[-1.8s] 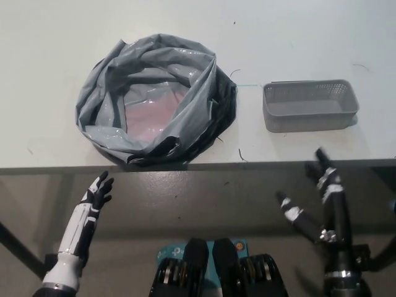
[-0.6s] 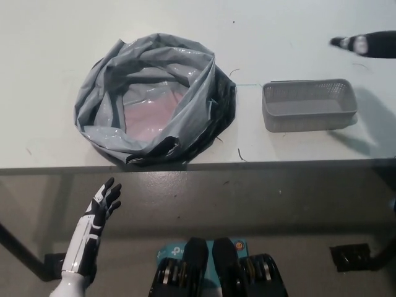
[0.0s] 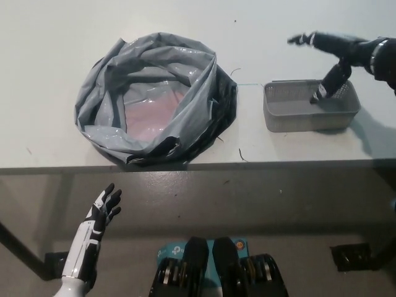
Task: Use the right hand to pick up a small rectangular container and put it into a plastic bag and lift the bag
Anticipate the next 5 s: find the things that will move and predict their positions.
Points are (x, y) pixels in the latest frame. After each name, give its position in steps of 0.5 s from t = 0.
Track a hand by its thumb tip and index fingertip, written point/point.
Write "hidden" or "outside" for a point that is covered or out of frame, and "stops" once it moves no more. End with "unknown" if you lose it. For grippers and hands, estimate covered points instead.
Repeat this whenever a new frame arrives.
small grey rectangular container: (311, 106) (311, 106) (311, 106) (310, 105) (310, 103) (308, 95) (305, 91) (301, 87) (295, 65) (274, 13) (194, 10)
left robot hand: (103, 209)/(113, 184) (108, 213)/(116, 187) (108, 214)/(117, 188) (108, 214)/(117, 188) (108, 214)/(117, 188) (108, 211)/(117, 185) (107, 209)/(118, 182) (107, 207)/(118, 180) (106, 204)/(118, 175) (107, 204)/(119, 175) (110, 205)/(122, 178)
right robot hand: (311, 101)/(288, 41) (335, 101)/(304, 55) (329, 107)/(303, 62) (322, 116)/(296, 74) (316, 122)/(291, 82) (311, 121)/(292, 80) (305, 118)/(291, 78) (295, 108)/(289, 72) (282, 83)/(290, 43) (255, 16)/(266, 7) (176, 19)/(186, 0)

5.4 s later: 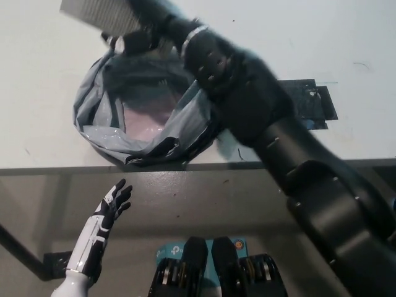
small grey rectangular container: (119, 20) (132, 72) (157, 85) (166, 92) (166, 96) (168, 98) stops
grey and black plastic bag: (155, 100) (155, 100) (167, 99) (177, 98) stops
left robot hand: (113, 207)/(124, 179) (118, 210)/(127, 179) (119, 207)/(127, 175) (120, 203)/(129, 171) (120, 199)/(130, 167) (121, 198)/(130, 165) (123, 200)/(131, 166) (128, 209)/(134, 174) (129, 209)/(135, 175) (132, 209)/(136, 173) (133, 208)/(136, 172)
right robot hand: (104, 37)/(111, 0) (123, 95)/(113, 45) (147, 106)/(136, 59) (169, 118)/(149, 67) (142, 63)/(137, 33) (150, 13)/(162, 0) (214, 35)/(224, 6) (215, 88)/(217, 35) (210, 91)/(215, 35) (210, 62)/(223, 1) (217, 68)/(236, 8)

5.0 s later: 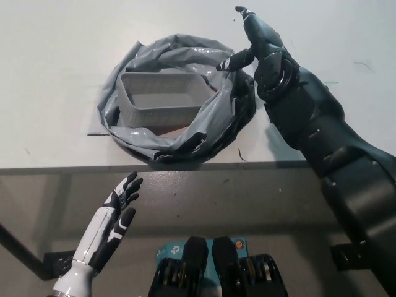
small grey rectangular container: (167, 100) (168, 100) (168, 101) (165, 106) (157, 90) (189, 28) hidden hidden hidden hidden hidden
grey and black plastic bag: (176, 99) (177, 99) (178, 100) (178, 106) (176, 94) (189, 17) (182, 1) (154, 6) (119, 34) (120, 69) (129, 81)
left robot hand: (133, 208)/(136, 172) (136, 209)/(137, 172) (141, 206)/(140, 168) (145, 204)/(143, 165) (154, 205)/(145, 165) (155, 214)/(162, 176) (162, 220)/(175, 185) (169, 234)/(178, 196) (173, 241)/(182, 204) (177, 242)/(185, 205) (181, 245)/(186, 206)
right robot hand: (217, 68)/(236, 8) (215, 84)/(234, 33) (219, 90)/(233, 54) (230, 82)/(231, 63) (220, 50)/(225, 38) (229, 0)/(232, 0) outside outside outside (158, 27)/(153, 9) (175, 55)/(179, 26)

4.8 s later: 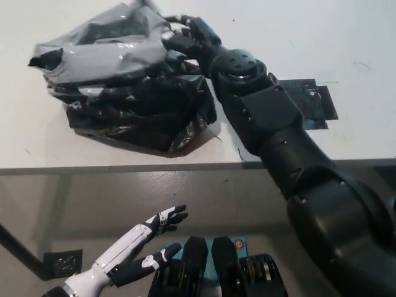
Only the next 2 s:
grey and black plastic bag: (126, 79) (134, 84) stops
left robot hand: (180, 245)/(186, 206) (182, 246)/(187, 207) (182, 247)/(187, 208) (176, 238)/(184, 202) (161, 215)/(175, 189)
right robot hand: (164, 41)/(163, 20) (192, 75)/(203, 35) (204, 54)/(213, 2) outside (226, 160)/(243, 72)

